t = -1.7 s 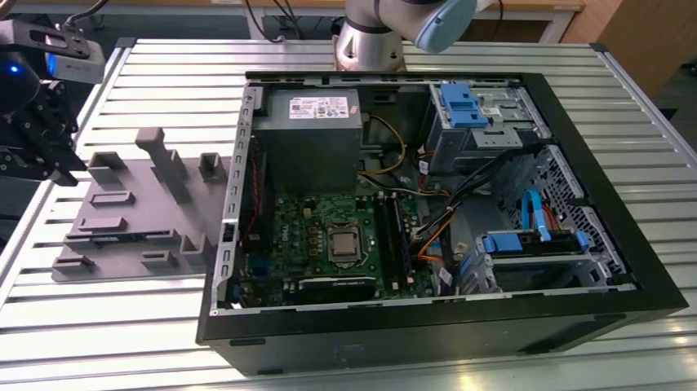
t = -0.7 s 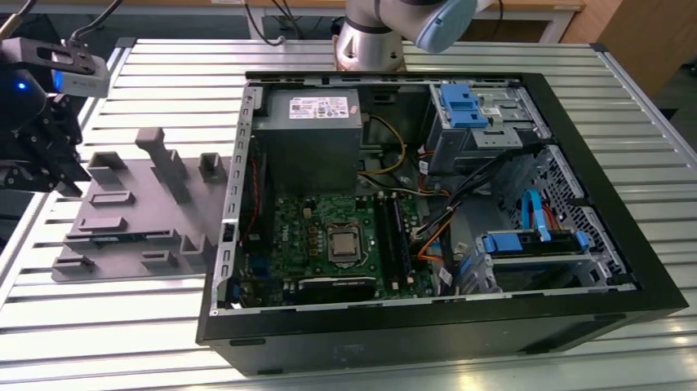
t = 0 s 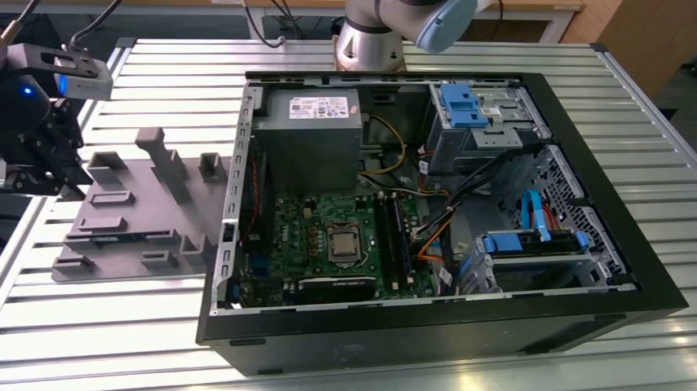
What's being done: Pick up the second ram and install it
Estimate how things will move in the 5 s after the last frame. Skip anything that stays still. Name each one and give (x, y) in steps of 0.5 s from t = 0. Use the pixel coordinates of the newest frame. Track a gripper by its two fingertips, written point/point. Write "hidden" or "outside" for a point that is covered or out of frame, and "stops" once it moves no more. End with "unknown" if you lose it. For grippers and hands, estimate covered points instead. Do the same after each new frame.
gripper: (87, 189)/(81, 202) (88, 190)/(82, 204) (89, 193)/(83, 207) (92, 194)/(84, 213) (94, 197)/(86, 216) (96, 200)/(88, 218) (98, 203)/(91, 221) (100, 207)/(93, 225) (103, 210)/(96, 229) stops

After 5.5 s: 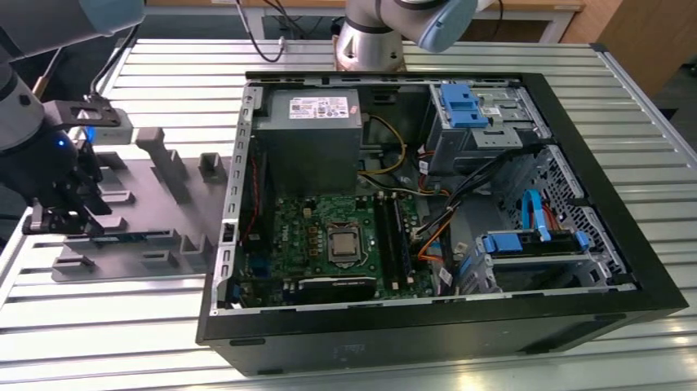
gripper: (105, 217)/(100, 235) (106, 220)/(101, 238) (107, 222)/(102, 240) (109, 224)/(104, 242) (110, 227)/(106, 245) (112, 229)/(107, 248) (114, 231)/(110, 249) (116, 232)/(112, 250) stops

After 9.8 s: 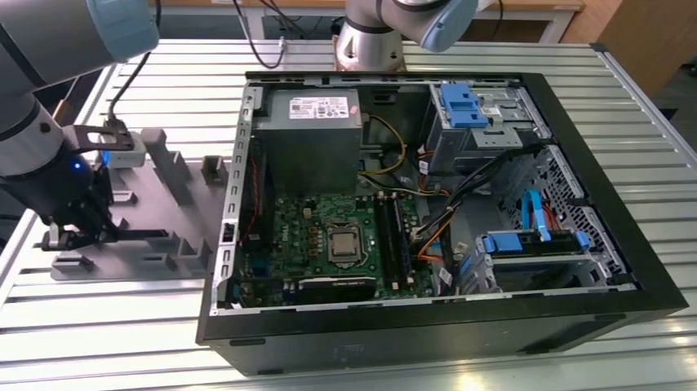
RAM stick: (115, 236) (112, 232) (109, 228) (103, 220) (96, 211) (89, 202) (79, 191) (68, 179) (56, 166) (51, 159) (47, 152)
gripper: (115, 240)/(114, 243) (112, 237)/(111, 239) (108, 233)/(107, 236) (102, 227)/(101, 230) (93, 218)/(92, 221) (85, 210)/(84, 213) (75, 201)/(74, 204) (64, 190)/(63, 193) (52, 178)/(51, 181) (39, 165)/(37, 168) (26, 152)/(24, 155)

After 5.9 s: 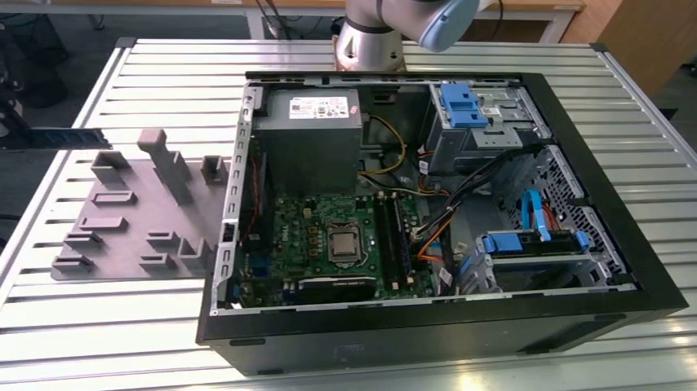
RAM stick: (39, 139) (56, 139) (74, 139) (93, 138) (113, 138) (134, 138) (155, 137) (176, 137) (199, 136) (221, 136) (243, 135)
gripper: (31, 152)/(29, 155) (49, 151)/(47, 154) (68, 151)/(67, 154) (87, 151)/(85, 154) (106, 150)/(105, 153) (126, 150)/(125, 153) (147, 150)/(146, 153) (168, 149)/(168, 152) (190, 149)/(190, 152) (212, 148)/(211, 152) (234, 148)/(233, 151)

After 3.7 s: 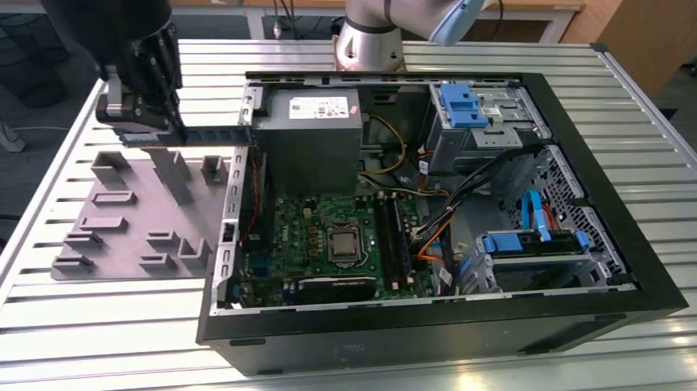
RAM stick: (185, 137) (208, 136) (230, 135) (248, 135) (254, 135) (264, 135) (276, 135) (292, 134) (308, 134) (319, 134) (324, 134)
gripper: (177, 149)/(176, 152) (199, 149)/(198, 152) (221, 148)/(220, 151) (241, 148)/(241, 151) (247, 148)/(247, 151) (253, 148)/(252, 151) (266, 147)/(266, 150) (283, 147)/(283, 150) (300, 147)/(300, 150) (313, 146)/(313, 149) (322, 146)/(322, 149)

